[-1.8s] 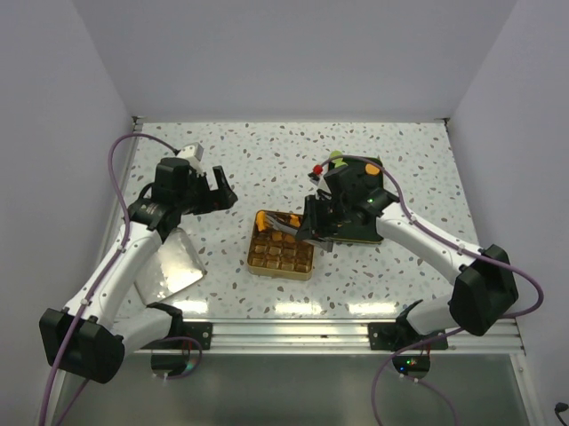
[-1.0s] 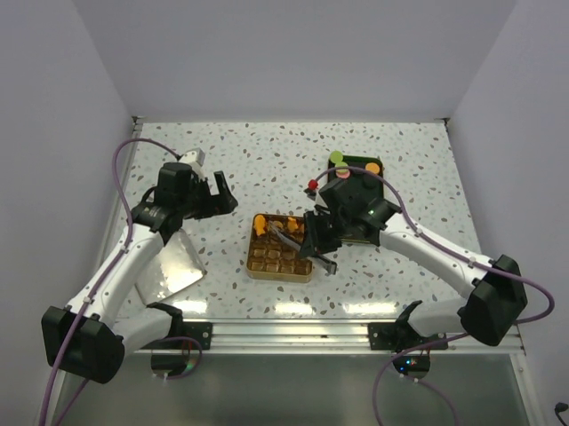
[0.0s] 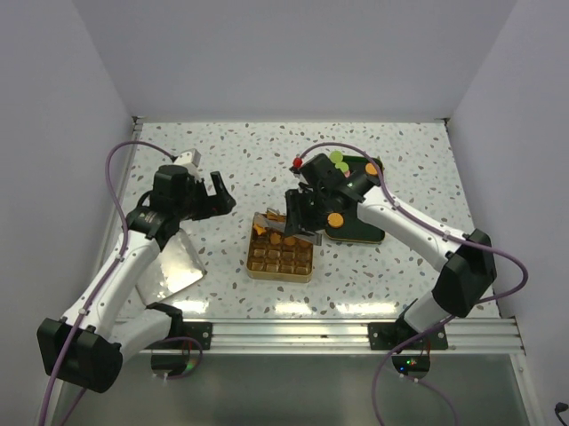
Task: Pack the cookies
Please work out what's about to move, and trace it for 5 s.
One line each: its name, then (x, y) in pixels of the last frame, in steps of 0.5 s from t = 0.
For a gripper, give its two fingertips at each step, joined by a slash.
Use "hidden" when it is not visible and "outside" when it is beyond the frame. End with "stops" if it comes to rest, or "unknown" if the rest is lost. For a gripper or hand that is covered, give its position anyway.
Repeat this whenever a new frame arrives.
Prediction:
metal tongs: (286, 228) (283, 227) (282, 228) (283, 229) (286, 236) (284, 233) (287, 235) (310, 225) (386, 191) (402, 214) (406, 231)
robot's left gripper: (205, 206)/(234, 201) (205, 206)/(233, 201) (204, 208)/(233, 203) (204, 208)/(233, 203) (204, 208)/(233, 203) (204, 209)/(232, 204) (203, 212)/(232, 207) (203, 213)/(232, 208) (204, 207)/(233, 204) (201, 210)/(231, 208) (198, 214)/(228, 211)
robot's right gripper: (287, 234)/(298, 233) (282, 232)/(294, 231) (281, 235)/(291, 235) (281, 234)/(290, 234) (286, 239)/(295, 239) (281, 239)/(289, 239) (286, 245)/(291, 245) (303, 232)/(308, 232) (383, 197)/(388, 199) (400, 218)/(405, 220) (395, 232)/(413, 241)

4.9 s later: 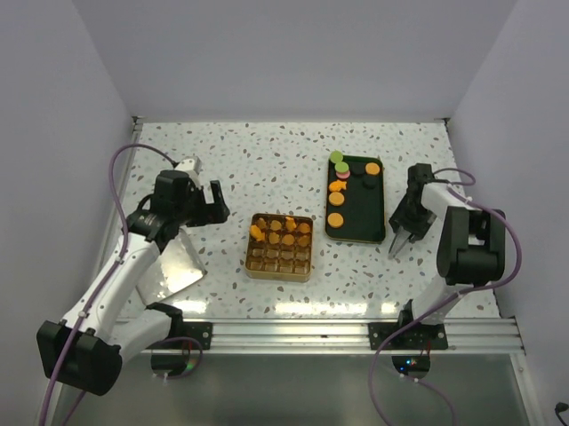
bear-print tin lid: (165, 265) (165, 265) (165, 265) (166, 265) (181, 227) (221, 97) (243, 102) (248, 105) (246, 107) (250, 110) (278, 122)
metal tongs: (405, 232) (413, 230) (418, 229) stops
robot's left gripper: (198, 214)/(228, 211) (193, 224)/(224, 220) (185, 246)/(213, 238) (195, 251)/(197, 251) (206, 199)/(206, 199) (228, 92)/(228, 92) (227, 105)/(227, 105) (227, 111)/(227, 111) (225, 113)/(225, 113) (220, 115)/(220, 115) (239, 144)/(227, 139)
robot's right gripper: (395, 232)/(411, 240) (400, 221)/(427, 236) (380, 193)/(408, 211) (378, 206)/(406, 224) (334, 190)/(356, 205) (306, 107)/(300, 131) (308, 81)/(288, 99) (285, 93)/(269, 112) (276, 91)/(262, 105) (267, 101)/(264, 102) (279, 119)/(278, 121)

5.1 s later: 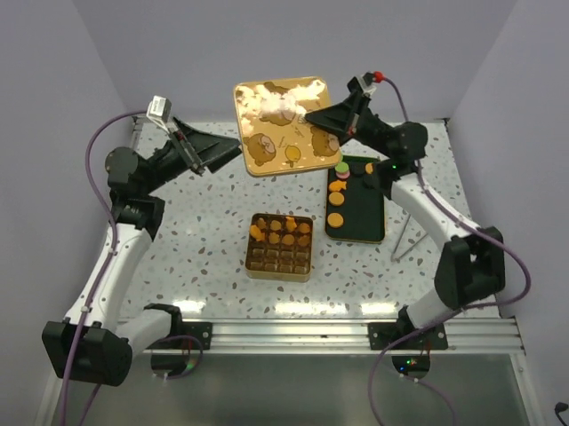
gold cookie tin: (279, 248) (279, 248) (279, 248) (279, 248) (287, 250) (295, 252) (304, 254) (311, 257) stops
bear-print tin lid: (288, 126) (300, 207) (280, 226) (272, 229) (282, 236) (292, 243) (301, 250) (306, 254) stops
robot's left gripper: (240, 149)/(238, 140) (223, 215)/(242, 200) (208, 219)/(230, 204) (206, 222)/(228, 207) (205, 227)/(228, 213) (225, 228)/(248, 218) (244, 232)/(266, 226) (260, 242)/(282, 239) (272, 248)/(294, 247) (273, 250)/(296, 248) (276, 249)/(299, 247)
robot's right gripper: (304, 118)/(302, 120) (307, 197)/(308, 199) (286, 216)/(287, 218) (279, 220)/(281, 222) (294, 232)/(296, 233) (309, 240)/(317, 247) (316, 247)/(330, 257) (323, 248)/(342, 260) (327, 244)/(348, 254) (354, 238)/(368, 246) (359, 269)/(361, 271)

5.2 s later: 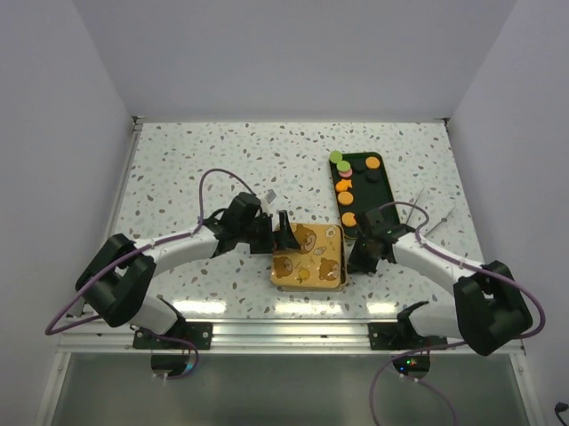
gold cookie tin: (312, 258) (301, 260) (293, 261) (292, 259) (295, 255) (306, 257) (317, 262) stops
bear-print tin lid: (308, 256) (298, 257) (291, 258) (291, 255) (295, 251) (307, 253) (318, 257) stops
robot's left gripper: (277, 250)/(300, 247) (271, 250)/(295, 246) (264, 249)/(290, 245) (264, 246)/(291, 241) (270, 235)/(297, 229) (277, 238)/(304, 233) (288, 248)/(315, 243) (287, 251)/(313, 246) (259, 236)/(287, 229) (191, 202)/(223, 193) (165, 234)/(196, 230)
robot's right gripper: (346, 270)/(348, 271) (333, 273)/(334, 274) (323, 272)/(325, 273) (320, 272)/(322, 273) (318, 274)/(319, 275) (331, 270)/(333, 271) (342, 231)/(343, 232) (346, 249)/(346, 249) (348, 216)/(362, 225) (347, 195)/(372, 204) (351, 200)/(377, 206)

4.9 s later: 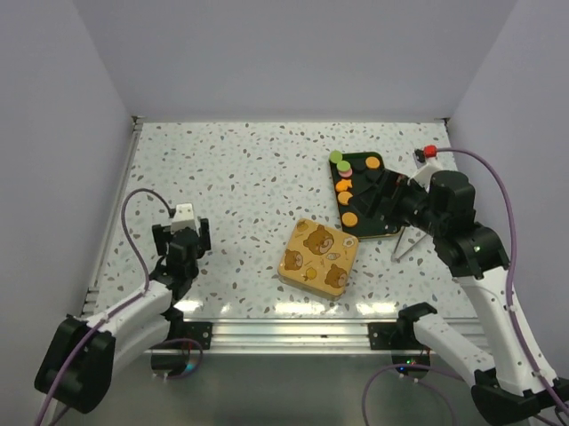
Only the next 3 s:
robot's left gripper: (166, 233)/(197, 229) (160, 210)/(189, 205) (168, 202)/(198, 201) stops
robot's right gripper: (351, 199)/(377, 205) (354, 204)/(381, 208) (370, 202)/(401, 211) (379, 224)/(409, 229) (377, 203)/(406, 208) stops

